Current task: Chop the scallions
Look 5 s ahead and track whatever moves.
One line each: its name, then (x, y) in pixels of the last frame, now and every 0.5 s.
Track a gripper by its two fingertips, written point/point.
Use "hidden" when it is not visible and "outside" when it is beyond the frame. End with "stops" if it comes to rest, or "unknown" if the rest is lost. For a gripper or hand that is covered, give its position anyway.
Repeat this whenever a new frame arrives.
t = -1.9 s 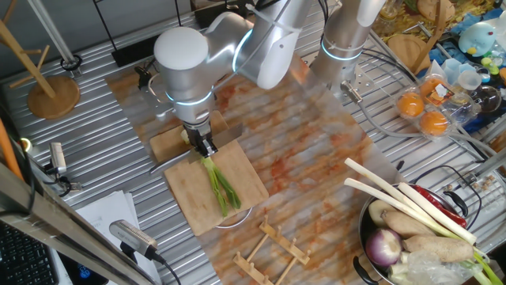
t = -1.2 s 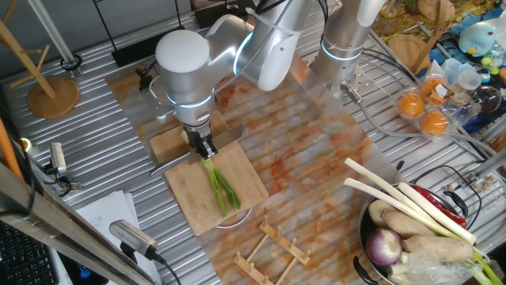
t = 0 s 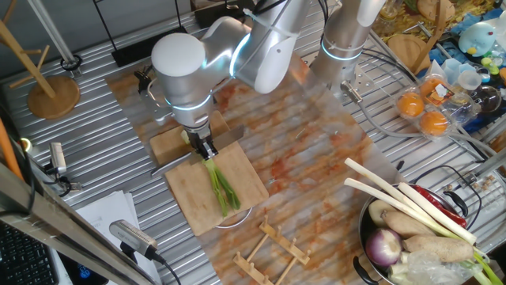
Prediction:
steel kitchen knife: (200, 151) (201, 152) (202, 152) (204, 151) (206, 150) (206, 151) (194, 161) (193, 162) (195, 161) stops
gripper: (206, 156)/(206, 155) (206, 156)/(206, 156) (206, 156)/(206, 156) (209, 155)/(209, 155) (217, 152)/(217, 152) (204, 161)/(204, 160) (198, 167)/(198, 167) (198, 167)/(198, 167) (200, 165)/(200, 165) stops

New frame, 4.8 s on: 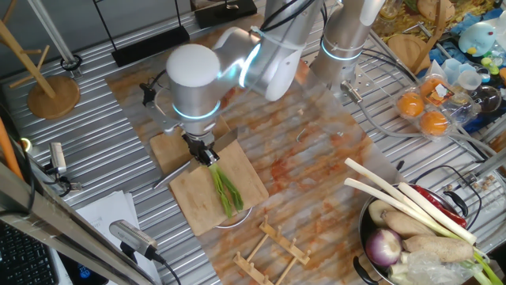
steel kitchen knife: (198, 158) (197, 158) (197, 156) (201, 153) (207, 150) (206, 150) (201, 149) (198, 145) (197, 142) (197, 144) (197, 152)
gripper: (203, 162)/(202, 162) (202, 162)/(201, 162) (201, 161)/(201, 161) (206, 157)/(205, 157) (212, 153)/(212, 153) (214, 155)/(214, 154) (207, 151)/(207, 151) (204, 150)/(204, 149) (202, 146)/(202, 146) (203, 144)/(203, 144) (204, 154)/(204, 153)

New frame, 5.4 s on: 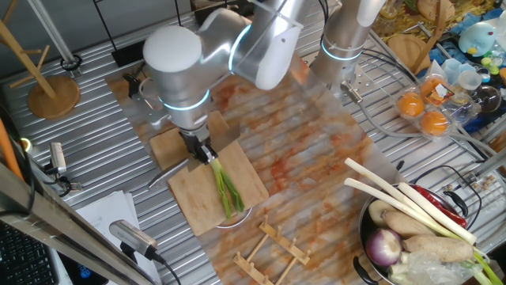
steel kitchen knife: (197, 157) (202, 160) (206, 163) (211, 165) (213, 164) (215, 163) (217, 162) (216, 164) (216, 165) (216, 166) (212, 168)
gripper: (204, 161)/(203, 161) (208, 168)/(208, 167) (214, 165)/(214, 165) (216, 171)/(216, 171) (217, 171)/(216, 171) (218, 171)/(217, 171) (221, 169)/(221, 169) (220, 171)/(220, 171) stops

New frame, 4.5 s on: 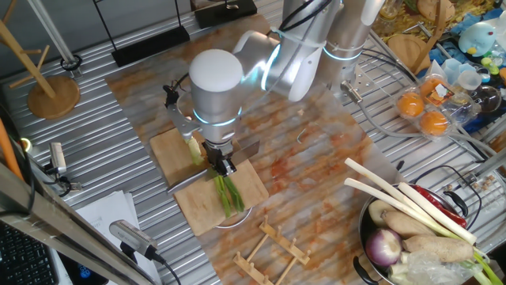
steel kitchen knife: (216, 166) (212, 168) (209, 170) (208, 171) (210, 170) (212, 169) (211, 169) (208, 172) (205, 174) stops
green scallion: (225, 189) (223, 191) (220, 192) (220, 192) (221, 191) (222, 190) (221, 191) (219, 193) stops
gripper: (220, 172)/(220, 172) (218, 173)/(218, 173) (213, 177)/(213, 176) (212, 177)/(212, 177) (215, 175)/(215, 175) (218, 174)/(218, 174) (217, 175)/(216, 175) (211, 179)/(210, 179) stops

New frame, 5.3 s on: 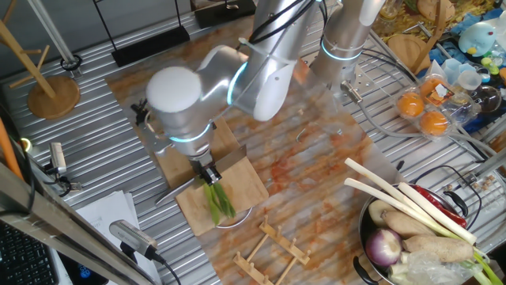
steel kitchen knife: (203, 174) (203, 175) (200, 176) (198, 172) (197, 169) (196, 169) (197, 171) (198, 173) (200, 179) (202, 188) (203, 194)
gripper: (209, 179)/(209, 178) (208, 180)/(208, 179) (205, 182)/(205, 181) (204, 180)/(204, 180) (202, 174)/(201, 174) (201, 172)/(200, 172) (199, 166)/(198, 166) (200, 168)/(200, 167) (211, 184)/(211, 183) (213, 194)/(213, 194) (209, 200)/(208, 200)

